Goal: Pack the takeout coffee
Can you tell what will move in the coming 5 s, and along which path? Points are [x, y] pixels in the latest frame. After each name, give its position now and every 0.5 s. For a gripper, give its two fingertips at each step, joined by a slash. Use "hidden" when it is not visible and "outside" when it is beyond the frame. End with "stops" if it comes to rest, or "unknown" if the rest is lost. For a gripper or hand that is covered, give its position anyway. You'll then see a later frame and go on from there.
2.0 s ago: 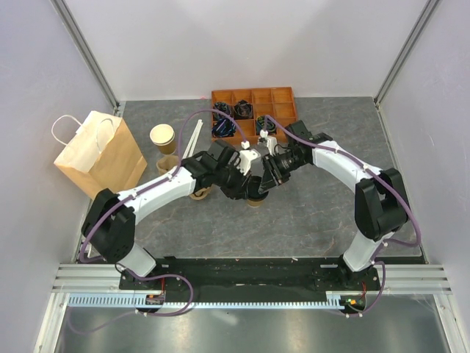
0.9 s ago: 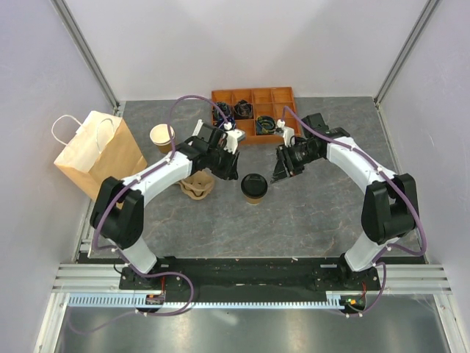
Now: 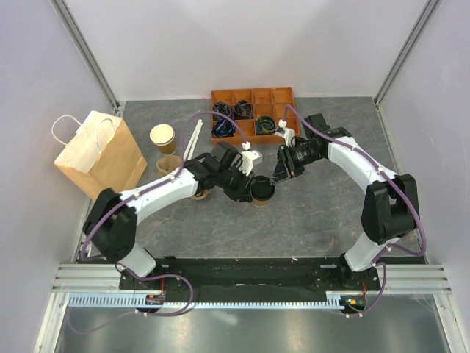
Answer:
robot's left gripper: [249, 198]/[251, 200] [255, 166]/[257, 168] [255, 182]/[256, 183] [255, 171]/[258, 173] [258, 177]/[260, 178] [257, 166]/[259, 168] [259, 175]/[261, 176] [253, 166]/[256, 169] [251, 198]/[253, 200] [259, 180]/[261, 181] [255, 196]/[257, 197]
robot's right gripper: [271, 183]/[274, 182] [266, 190]/[268, 190] stops

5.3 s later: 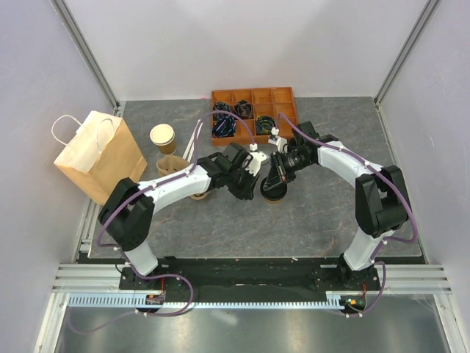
robot's left gripper: [251, 196]/[252, 198] [260, 181]/[262, 183] [267, 177]/[270, 180] [271, 175]/[274, 178] [272, 182]/[274, 184] [277, 166]/[279, 169] [264, 186]/[268, 190] [252, 150]/[262, 160] [221, 147]/[233, 155] stops
robot's right gripper: [265, 189]/[266, 189] [269, 179]/[270, 179] [277, 180]/[278, 180] [278, 182]/[279, 182] [277, 183]/[278, 183] [277, 183]/[278, 183] [277, 183]/[278, 183] [266, 174]/[275, 171] [262, 183]/[278, 168] [267, 185]/[283, 169] [270, 191]/[285, 175]

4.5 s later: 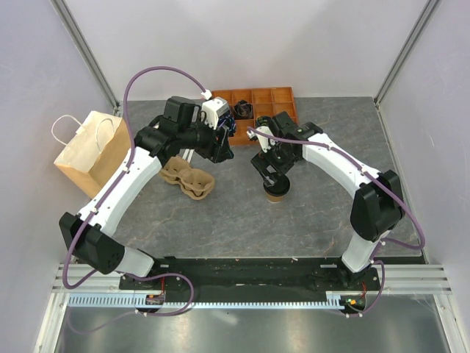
brown coffee cup with black lid: [276, 188] [276, 188] [282, 186] [318, 174] [352, 156] [356, 150] stops
robot's left gripper: [221, 147]/[233, 156] [221, 147]/[233, 156] [221, 147]/[233, 155] [221, 147]/[233, 155] [221, 148]/[233, 156] [221, 147]/[233, 155] [219, 147]/[232, 155] [210, 147]/[224, 157] [185, 154]/[194, 170] [180, 178]/[178, 194] [179, 173]/[176, 187]
robot's right gripper: [267, 185]/[283, 169] [270, 191]/[285, 175] [273, 189]/[287, 174] [312, 173]/[329, 163] [347, 150]/[366, 145] [349, 146]/[369, 141] [355, 134]/[377, 128] [327, 120]/[348, 110] [282, 169]/[297, 158] [275, 170]/[290, 159] [274, 171]/[290, 160]

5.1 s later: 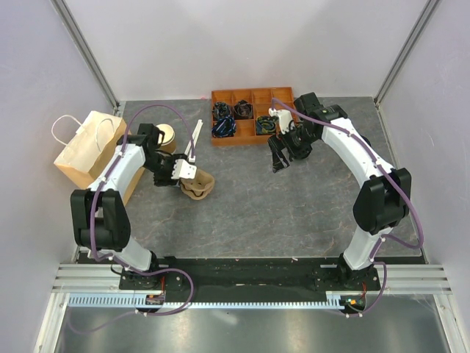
brown pulp cup carrier: [186, 176] [186, 176] [192, 171] [225, 168] [254, 182] [266, 183] [275, 180] [285, 178] [290, 173] [300, 154] [309, 152]
brown paper bag with white handles: [101, 157] [101, 157] [101, 157] [101, 157] [101, 157] [101, 157] [101, 157] [101, 157] [101, 157] [101, 157] [135, 154]
robot's left gripper: [179, 171]/[176, 186] [176, 173]/[175, 179] [174, 166]/[174, 166] [214, 170]/[214, 170] [243, 180]/[243, 180] [250, 183]/[250, 184] [247, 165]/[246, 187] [155, 102]/[178, 118] [74, 140]/[104, 142] [91, 161]/[105, 163] [100, 130]/[100, 130]
robot's right gripper: [274, 171]/[290, 160] [274, 172]/[289, 162] [272, 167]/[288, 157] [267, 163]/[281, 155] [273, 183]/[284, 179] [278, 183]/[280, 183] [291, 177]/[291, 177] [303, 182]/[303, 182] [306, 178]/[306, 178] [315, 162]/[315, 162] [322, 160]/[322, 160]

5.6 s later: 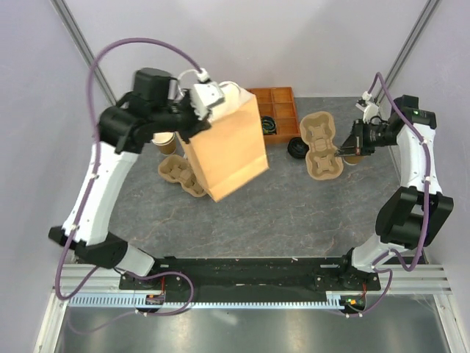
brown pulp cup carrier: [321, 146] [328, 149] [329, 149] [330, 138] [312, 133] [286, 136] [258, 152] [251, 162] [245, 169] [240, 175] [220, 167]
brown paper bag with white handles: [222, 143] [253, 156] [258, 155] stops
robot's left gripper: [211, 126]/[211, 126] [246, 144]/[246, 144] [248, 166]/[248, 166] [245, 142]/[251, 167] [237, 90]/[252, 119] [236, 95]/[248, 121] [209, 117]/[219, 141] [224, 130]/[229, 143] [225, 147]/[227, 152] [212, 150]/[212, 150] [181, 148]/[181, 148]
robot's right gripper: [336, 154]/[336, 154] [344, 158]/[344, 158] [343, 160]/[343, 160] [346, 149]/[346, 149] [350, 128]/[350, 128] [307, 145]/[307, 145] [282, 157]/[282, 157] [277, 163]/[277, 163] [278, 163]/[278, 163] [279, 180]/[288, 145] [277, 133]/[299, 103]

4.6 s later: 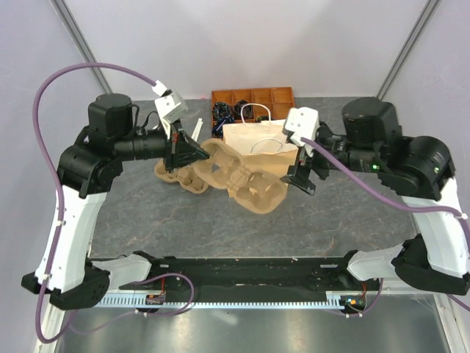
brown pulp cup carrier: [239, 176] [216, 161] [204, 138] [197, 130] [190, 129] [196, 131] [226, 141] [249, 157] [254, 143] [257, 157] [260, 171]
brown paper bag with white handles: [260, 157] [260, 157] [260, 157] [260, 157] [261, 157] [263, 163] [262, 174] [259, 181] [257, 187] stops
robot's left gripper: [210, 154]/[210, 154] [177, 147]/[177, 147] [165, 135]/[165, 135] [162, 130]/[162, 130] [154, 125]/[154, 125] [153, 116]/[153, 116] [195, 117]/[195, 117] [230, 129]/[230, 129] [238, 121]/[238, 121] [249, 135]/[249, 135] [257, 159]/[257, 159]
robot's right gripper: [282, 177]/[292, 142] [272, 125]/[293, 96] [277, 117]/[292, 95] [289, 136]/[304, 123] [293, 137]/[295, 135] [295, 127]/[295, 127] [280, 137]/[280, 137] [272, 144]/[272, 144] stops

